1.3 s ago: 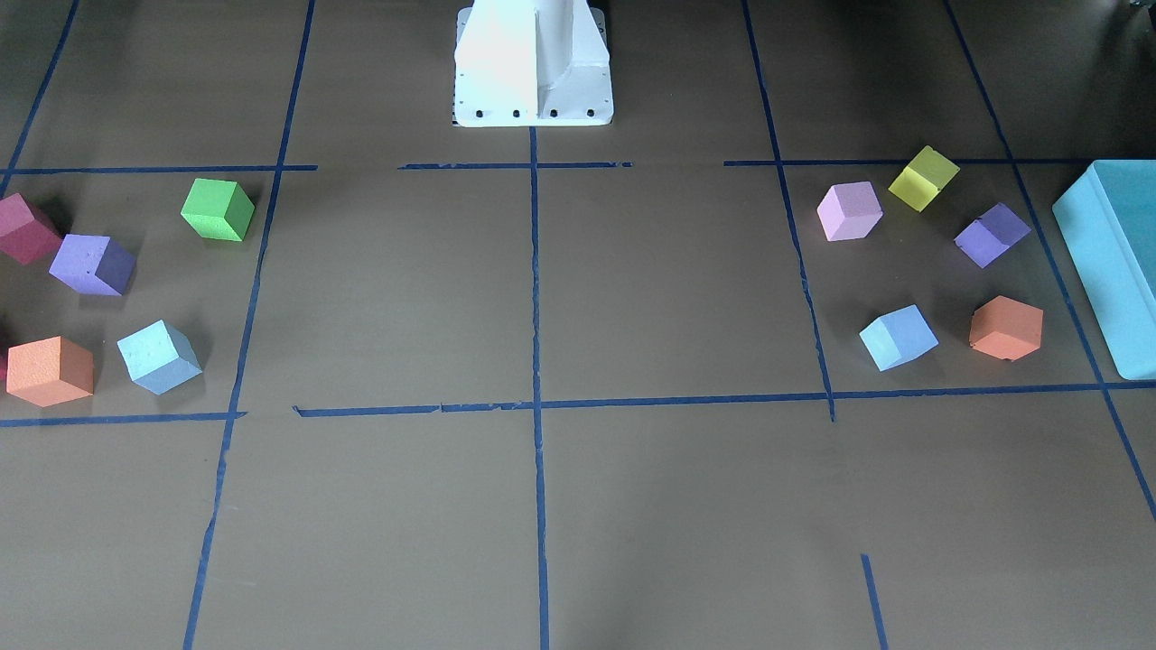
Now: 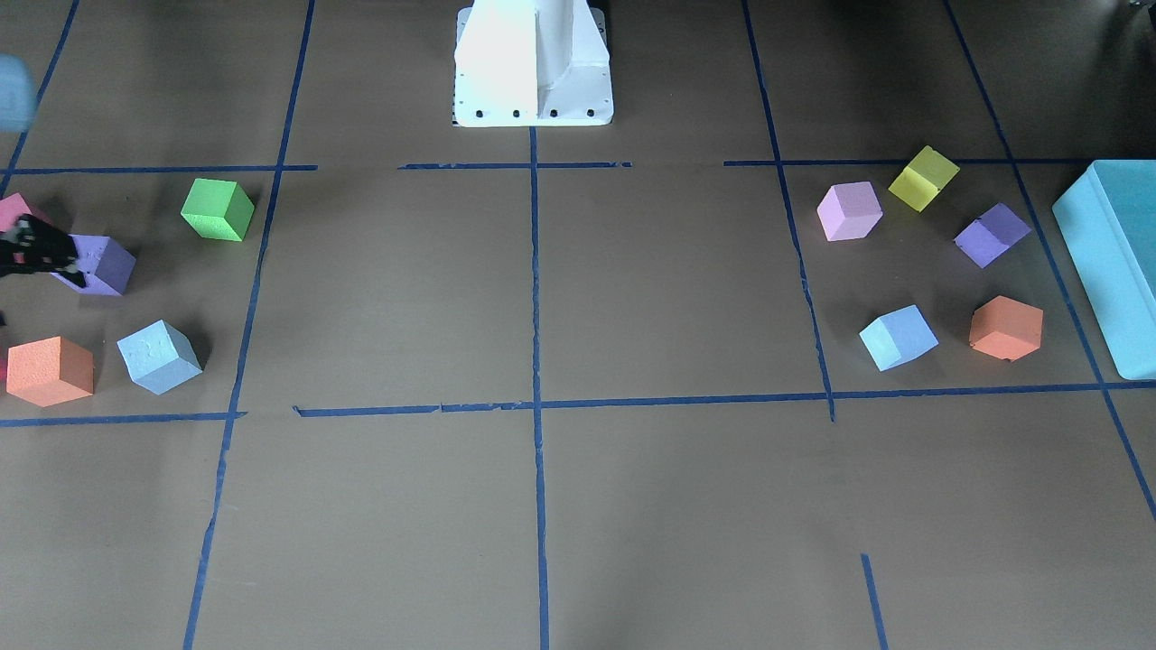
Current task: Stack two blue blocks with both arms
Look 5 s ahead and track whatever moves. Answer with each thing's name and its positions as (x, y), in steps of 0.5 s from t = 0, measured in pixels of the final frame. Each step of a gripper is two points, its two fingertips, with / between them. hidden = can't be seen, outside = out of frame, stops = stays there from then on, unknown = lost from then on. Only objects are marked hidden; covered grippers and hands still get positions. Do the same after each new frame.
light blue block: (159, 356) (159, 356) (159, 356) (159, 356) (258, 357) (348, 353) (424, 346) (500, 338) (540, 334) stops
robot's right gripper: (79, 282)/(4, 318) (170, 306)/(100, 339) (183, 325)/(117, 358) (190, 335)/(135, 363) (248, 350)/(208, 367) (444, 331)/(406, 336) (563, 319)/(526, 318) (564, 324)/(526, 323) (573, 324)/(511, 323) (552, 322)/(481, 322) (342, 318)/(262, 332)

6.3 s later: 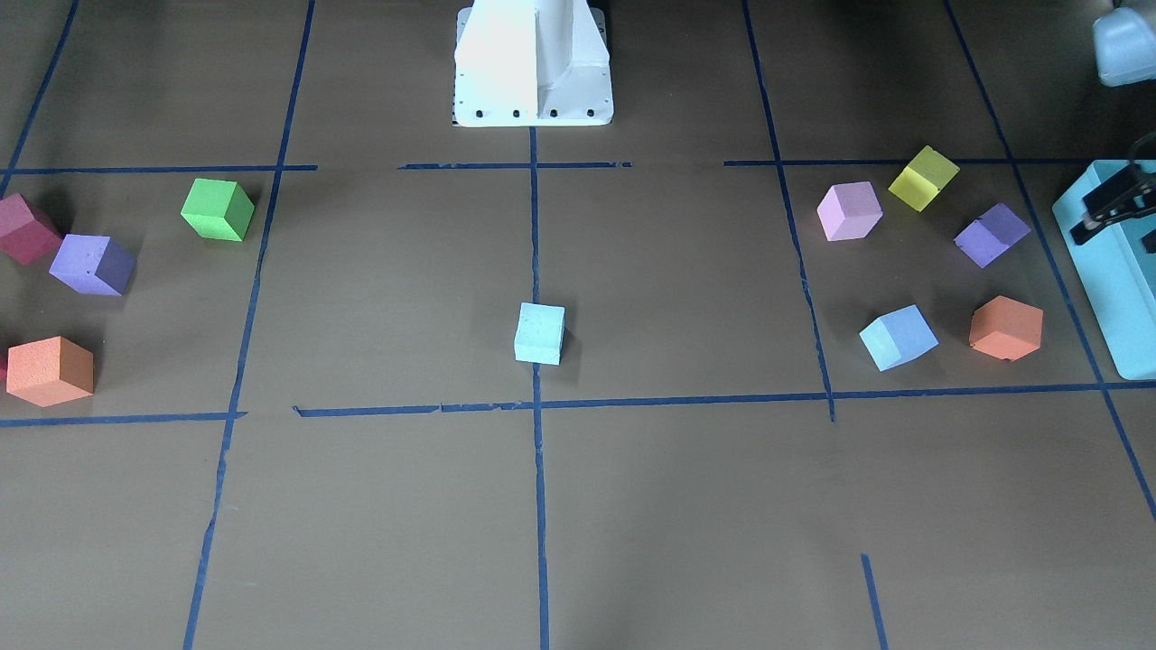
light blue block: (898, 338) (898, 338) (898, 338) (889, 339) (877, 340) (829, 337) (674, 322) (608, 318) (556, 317) (536, 316) (536, 316)
robot's left gripper: (1141, 250)/(1075, 243) (1002, 302)/(944, 310) (941, 330)/(884, 339) (929, 335)/(872, 343) (910, 340)/(872, 345) (859, 348)/(824, 348) (696, 330)/(657, 325) (580, 317)/(542, 310) (559, 313)/(522, 304) (551, 318)/(515, 309) (558, 322)/(514, 311)

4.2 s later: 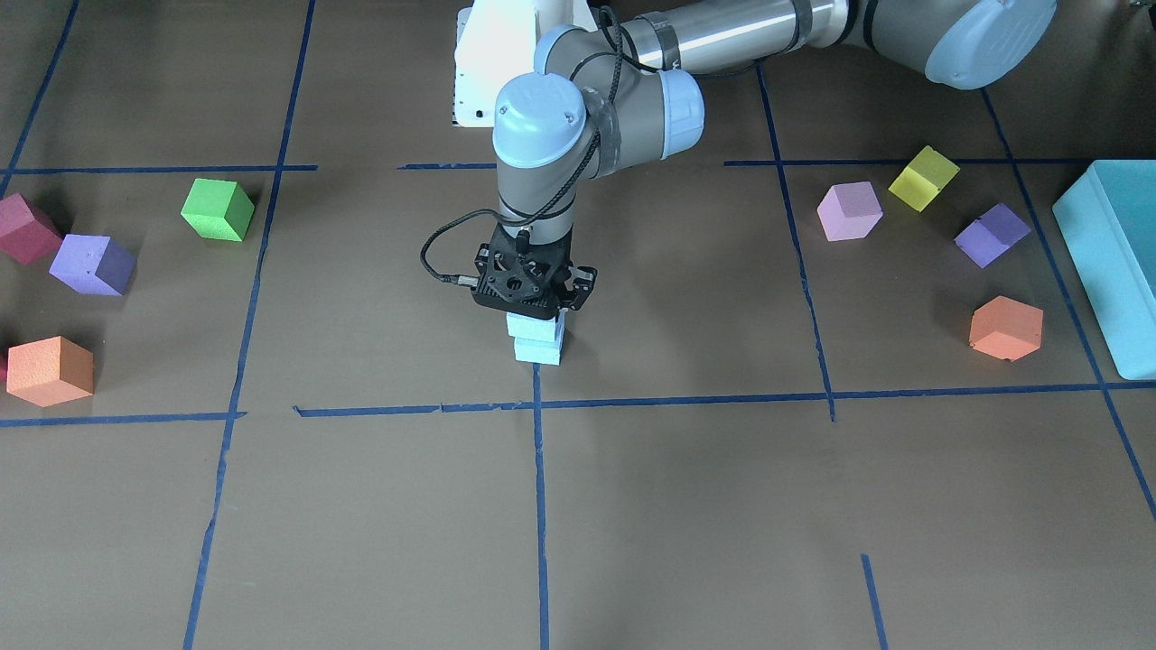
robot's left gripper: (554, 315)/(517, 306) (553, 319)/(515, 309) (568, 325)/(512, 311) (606, 321)/(536, 304) (780, 295)/(709, 272) (1096, 261)/(1020, 232) outside outside stops

